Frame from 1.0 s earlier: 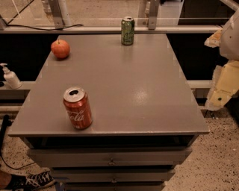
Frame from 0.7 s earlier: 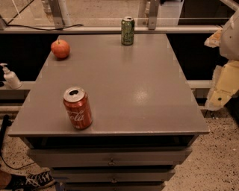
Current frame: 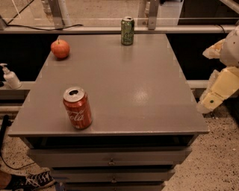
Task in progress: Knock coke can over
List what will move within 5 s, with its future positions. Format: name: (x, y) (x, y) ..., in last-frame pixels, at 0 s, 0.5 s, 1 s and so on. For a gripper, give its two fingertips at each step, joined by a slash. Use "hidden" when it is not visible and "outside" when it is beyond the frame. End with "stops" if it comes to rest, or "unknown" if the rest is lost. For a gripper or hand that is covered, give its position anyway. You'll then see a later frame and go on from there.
red coke can: (78, 108) (78, 108) (78, 108) (78, 108) (78, 108) (78, 108) (78, 108) (78, 108) (78, 108) (77, 107) (77, 102)
robot gripper: (201, 111)/(204, 54) (182, 114)/(193, 61) (159, 116)/(175, 62) (154, 112)/(170, 59) (147, 114)/(165, 59) (128, 117)/(150, 61) (109, 121)/(135, 62) (92, 122)/(118, 68) (80, 122)/(108, 73) (71, 116)/(103, 73) (65, 102)/(102, 70)

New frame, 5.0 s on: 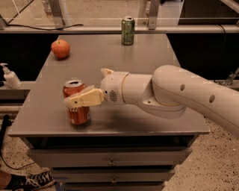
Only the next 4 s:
red coke can: (77, 102) (80, 90) (81, 84) (79, 84) (75, 85) stops
robot gripper: (65, 102)/(102, 70) (63, 89)/(103, 64) (63, 85)/(105, 63) (68, 89)/(110, 68) (75, 93)/(116, 70) (98, 90)/(136, 65) (115, 87)/(151, 59) (115, 86)/(150, 53) (119, 79)/(151, 32)

